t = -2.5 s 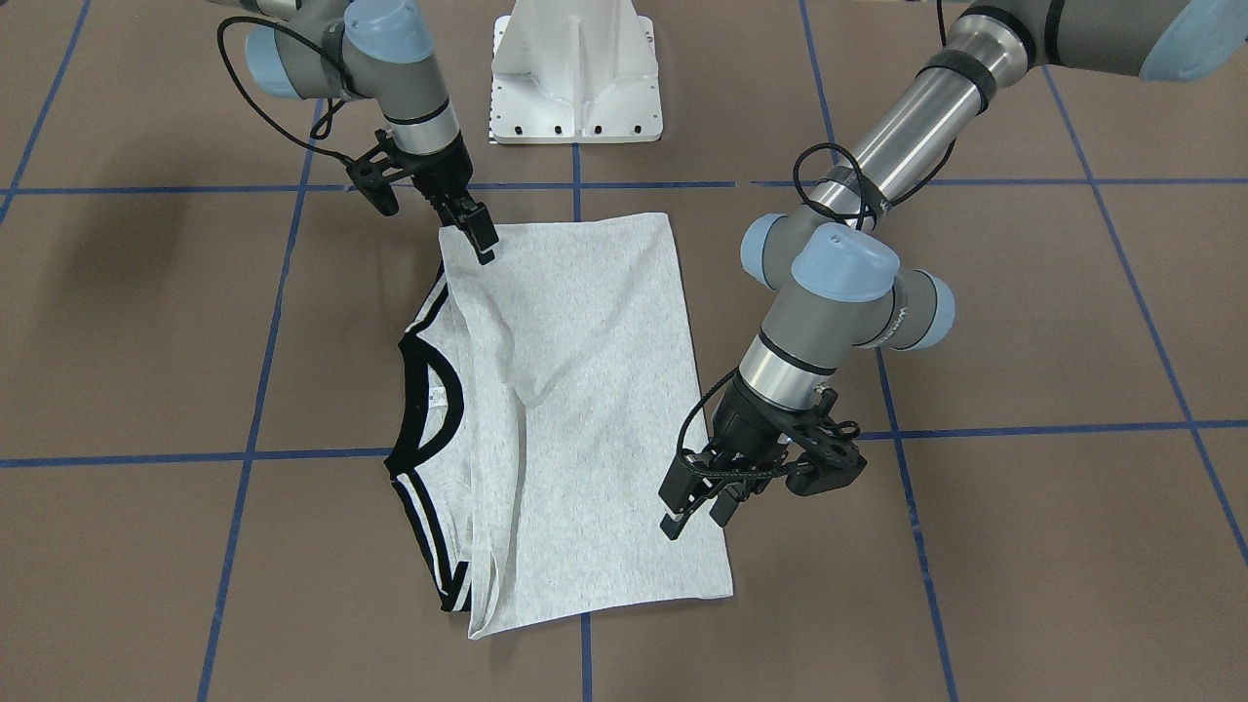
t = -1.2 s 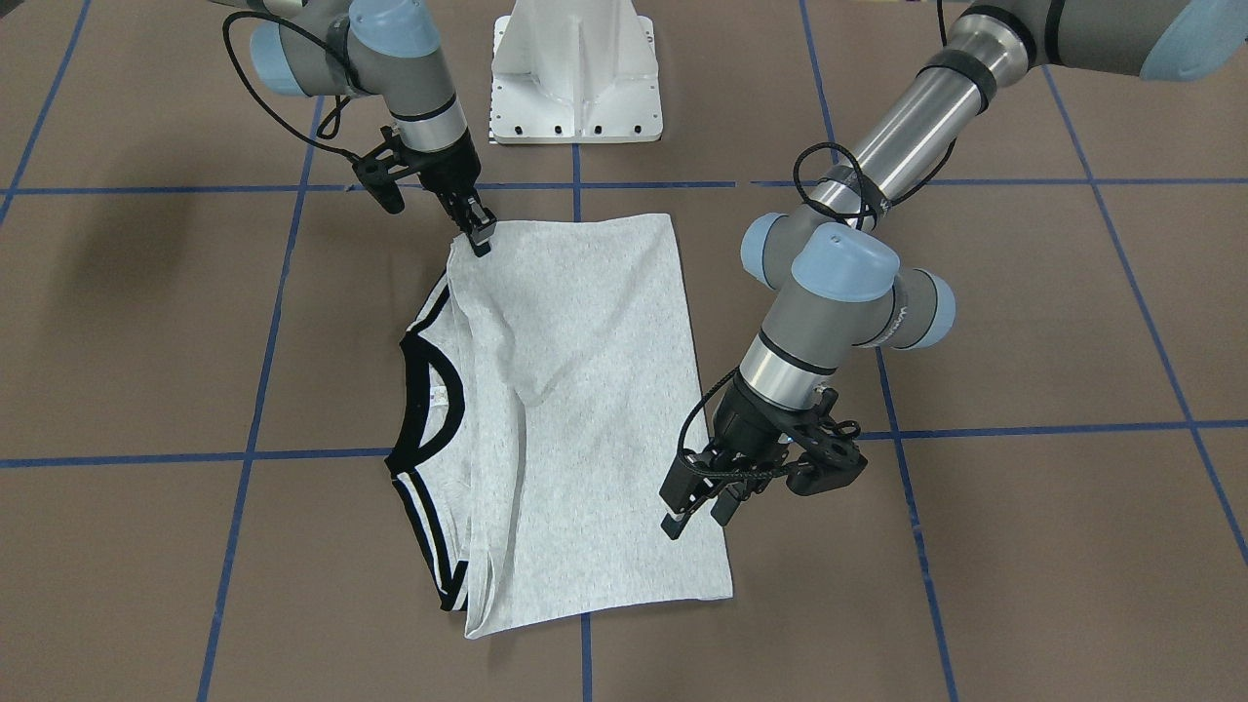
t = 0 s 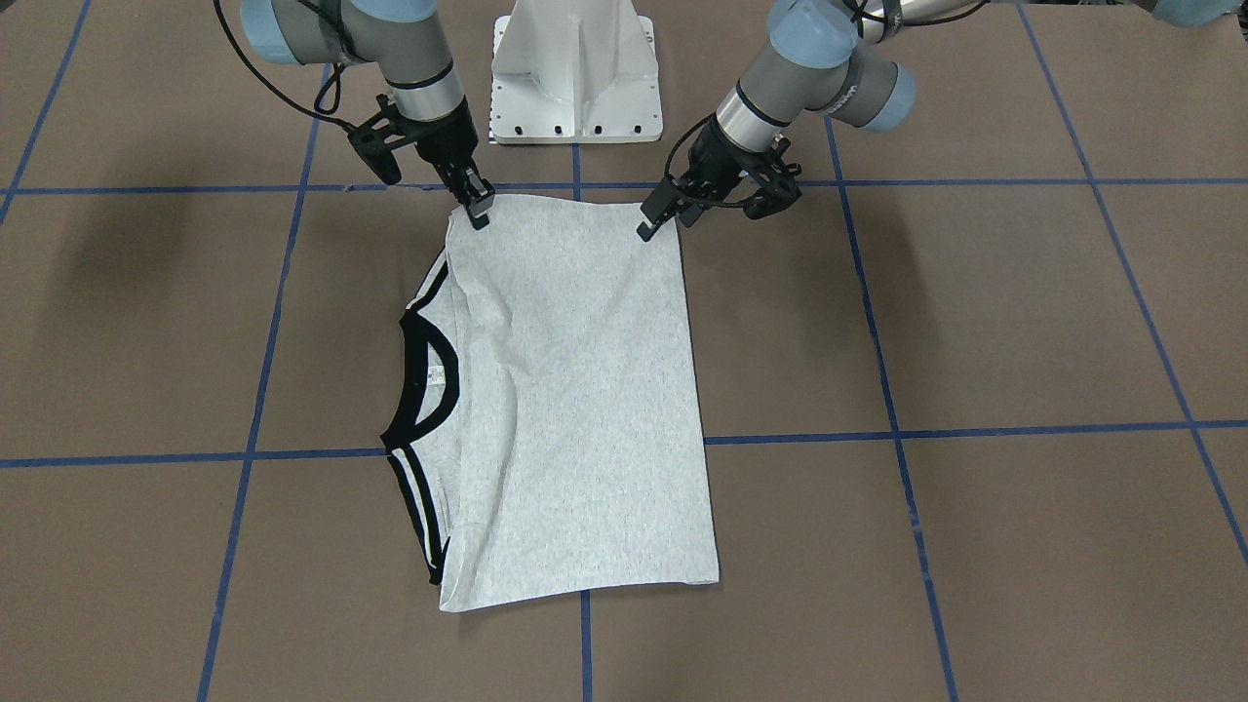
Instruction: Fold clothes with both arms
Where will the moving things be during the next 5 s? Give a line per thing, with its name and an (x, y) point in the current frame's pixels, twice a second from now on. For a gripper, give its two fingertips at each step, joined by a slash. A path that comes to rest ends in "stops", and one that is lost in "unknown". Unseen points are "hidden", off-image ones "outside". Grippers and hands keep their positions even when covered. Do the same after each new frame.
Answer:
gray shirt with black trim: (558, 406) (558, 406) (558, 403) (556, 371) (555, 338) (554, 310) (557, 347) (560, 383) (561, 398) stops
robot's left gripper: (679, 227)/(640, 239) (669, 208)/(634, 220) (660, 217)/(648, 222) (662, 200)/(661, 200) (653, 134)/(651, 135) (650, 137)/(648, 137) (674, 266)/(672, 266) (686, 371)/(684, 371) (739, 459)/(713, 466) (796, 478)/(740, 489) (920, 464)/(851, 450)
robot's right gripper: (482, 227)/(479, 224) (481, 227)/(478, 224) (482, 225)/(479, 222) (478, 221)/(475, 218) (464, 164)/(461, 161) (449, 175)/(447, 172) (467, 291)/(464, 287) (473, 371)/(470, 367) (467, 476)/(435, 446) (367, 544)/(307, 506) (199, 538)/(120, 522)

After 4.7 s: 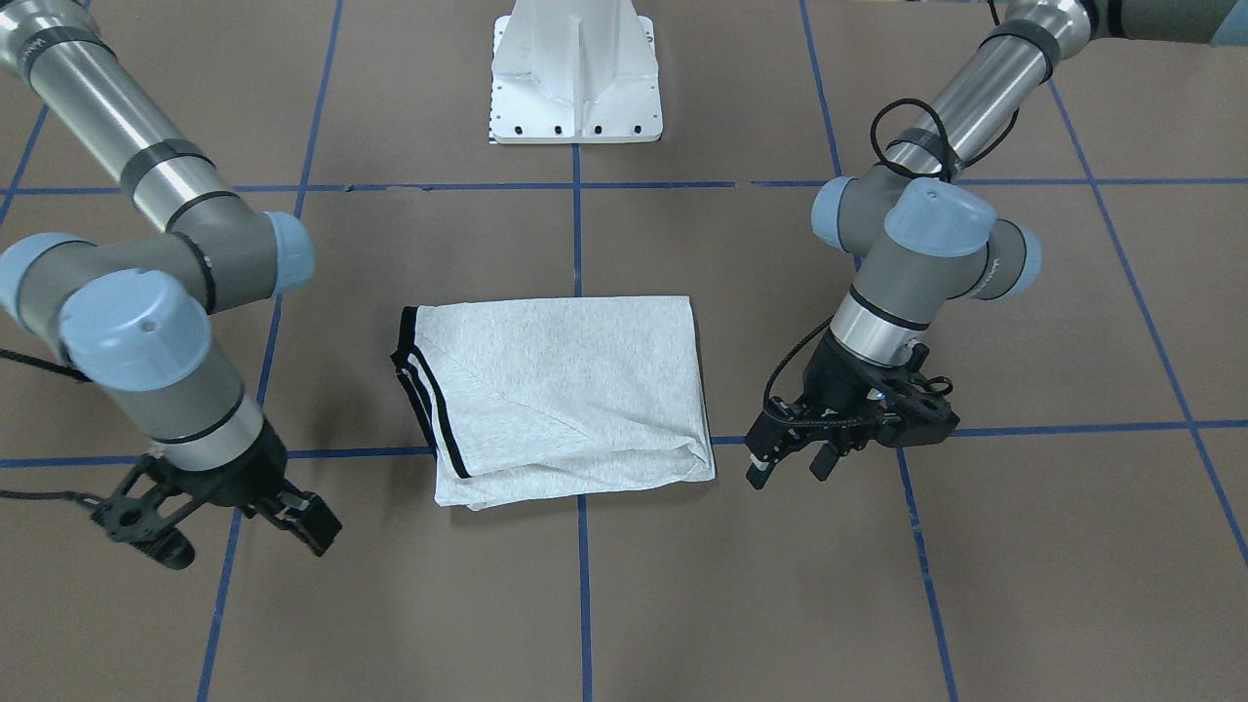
robot's left gripper: (817, 479)/(757, 484) (986, 447)/(913, 426) (1218, 390)/(1135, 357) outside/(1235, 299) outside outside outside/(1246, 250) outside/(1242, 241) outside/(1241, 236) outside/(1242, 239) outside/(1246, 245)
robot's right gripper: (320, 547)/(255, 513) (129, 530)/(43, 522) outside outside outside outside outside outside outside stops

